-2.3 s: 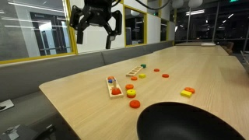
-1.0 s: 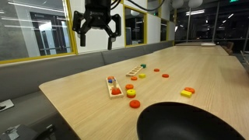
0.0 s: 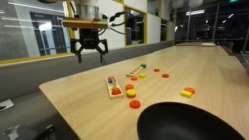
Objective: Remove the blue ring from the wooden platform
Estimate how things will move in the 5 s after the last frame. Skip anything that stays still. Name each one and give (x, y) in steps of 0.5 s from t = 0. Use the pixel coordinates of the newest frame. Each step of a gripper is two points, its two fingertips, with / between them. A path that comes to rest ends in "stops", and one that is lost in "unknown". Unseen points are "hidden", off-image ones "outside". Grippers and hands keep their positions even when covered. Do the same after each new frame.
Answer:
blue ring: (112, 81) (112, 81) (112, 81) (112, 81) (112, 81) (112, 81) (112, 81) (112, 81) (112, 81) (112, 80) (115, 76)
gripper: (101, 63)/(82, 63) (106, 70)/(88, 72) (112, 73)/(96, 75) (121, 73)/(105, 75) (123, 77)/(107, 79) (120, 80)/(103, 81) (120, 79)/(103, 81) (120, 80)/(104, 82) (116, 82)/(108, 82) (116, 81)/(109, 82) (118, 77)/(111, 78)

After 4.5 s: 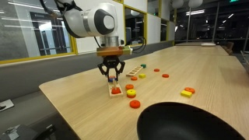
blue ring: (112, 80) (115, 76) (118, 72) (122, 77) (126, 80) (131, 79) (134, 80) (134, 82) stops
gripper: (117, 81)/(109, 81) (118, 77)/(111, 78) (122, 74)/(115, 74) (127, 78)/(120, 78) (130, 81)/(123, 82) (136, 81)/(129, 81) (138, 82)/(131, 82) (141, 84)/(126, 83) (143, 77)/(127, 76) (141, 53)/(124, 53) (129, 29)/(106, 30)

